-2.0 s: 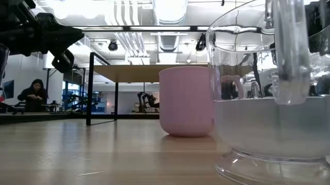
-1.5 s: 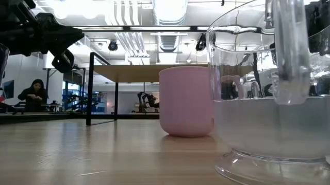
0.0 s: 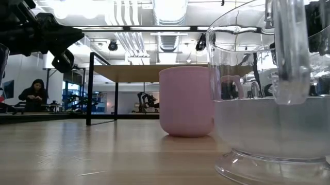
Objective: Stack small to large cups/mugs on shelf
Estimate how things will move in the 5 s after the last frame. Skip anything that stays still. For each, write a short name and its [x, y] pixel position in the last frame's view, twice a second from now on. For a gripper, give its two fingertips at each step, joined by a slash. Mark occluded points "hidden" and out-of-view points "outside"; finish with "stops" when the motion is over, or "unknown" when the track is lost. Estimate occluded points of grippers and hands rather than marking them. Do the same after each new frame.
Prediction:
robot's left gripper: [83, 35]/[82, 33] [83, 35]/[82, 33] [83, 34]/[82, 32] [87, 34]/[87, 32] outside outside outside outside outside outside outside
robot's right gripper: [289, 26]/[278, 34] [278, 29]/[270, 36] [278, 29]/[271, 38] [278, 30]/[271, 38] [279, 31]/[272, 39] outside outside outside outside outside outside/[283, 13]

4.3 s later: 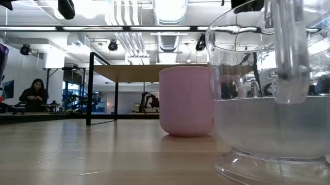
clear plastic pitcher cup: [276, 94] [276, 94] [276, 94] [276, 94] [276, 94] [276, 94] [278, 93] [256, 70] [222, 35] [197, 10] [202, 10]
pink mug: [193, 101] [193, 101] [193, 101] [193, 101] [193, 101] [193, 101] [193, 101] [191, 101] [189, 101] [186, 102] [186, 102]
robot's right gripper: outside outside/[291, 4] outside/[239, 5] outside/[240, 13] [242, 13]/[246, 24] [267, 42]/[269, 49] [276, 60]/[276, 66] [272, 75]/[272, 75] [237, 34]/[237, 34] [209, 1]/[209, 1] [212, 6]/[212, 6]

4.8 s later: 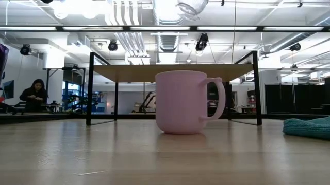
clear plastic pitcher cup: [193, 2] [216, 23] [231, 43] [226, 48] [223, 49] [223, 49] [222, 51] stops
robot's right gripper: outside [224, 24]/[224, 24] [240, 45]/[240, 45] [232, 48]/[232, 48] [228, 51]/[228, 51] [228, 49]/[228, 49] [227, 49]/[227, 49] [223, 49]/[226, 50] [212, 41]/[215, 43] [204, 4]/[206, 7] outside

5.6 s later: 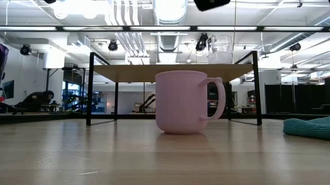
robot's right gripper: outside [167, 15]/[168, 17] [167, 42]/[169, 44] [176, 53]/[178, 55] [181, 59]/[184, 62] [186, 71]/[188, 73] [185, 73]/[187, 75] [185, 73]/[186, 75] [184, 65]/[185, 68] [186, 65]/[187, 68] [185, 71]/[185, 74]

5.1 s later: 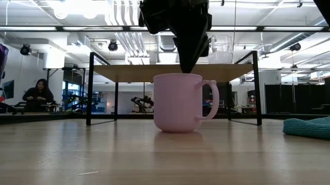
robot's right gripper: [184, 72]/[185, 74] [183, 73]/[183, 75] [184, 65]/[185, 67] [162, 36]/[164, 39] [161, 35]/[162, 37] [159, 35]/[160, 38] [153, 33]/[154, 36] [158, 32]/[161, 40] [164, 48]/[168, 56] [169, 64]/[173, 69] [163, 69]/[168, 75]

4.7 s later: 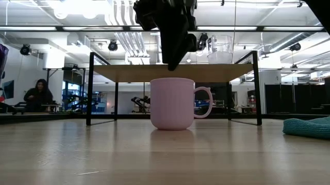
pink mug: [176, 103] [176, 103] [176, 103] [176, 103] [176, 103] [173, 83] [169, 63] [167, 46] [169, 44] [173, 45] [178, 48]
robot's right gripper: [166, 64]/[170, 70] [159, 69]/[164, 75] [165, 82]/[170, 86] [167, 85]/[171, 88] [167, 88]/[171, 91] [169, 89]/[169, 90] [162, 61]/[162, 61] [158, 20]/[158, 20] [159, 27]/[159, 27] [164, 30]/[164, 30] [167, 37]/[167, 38]

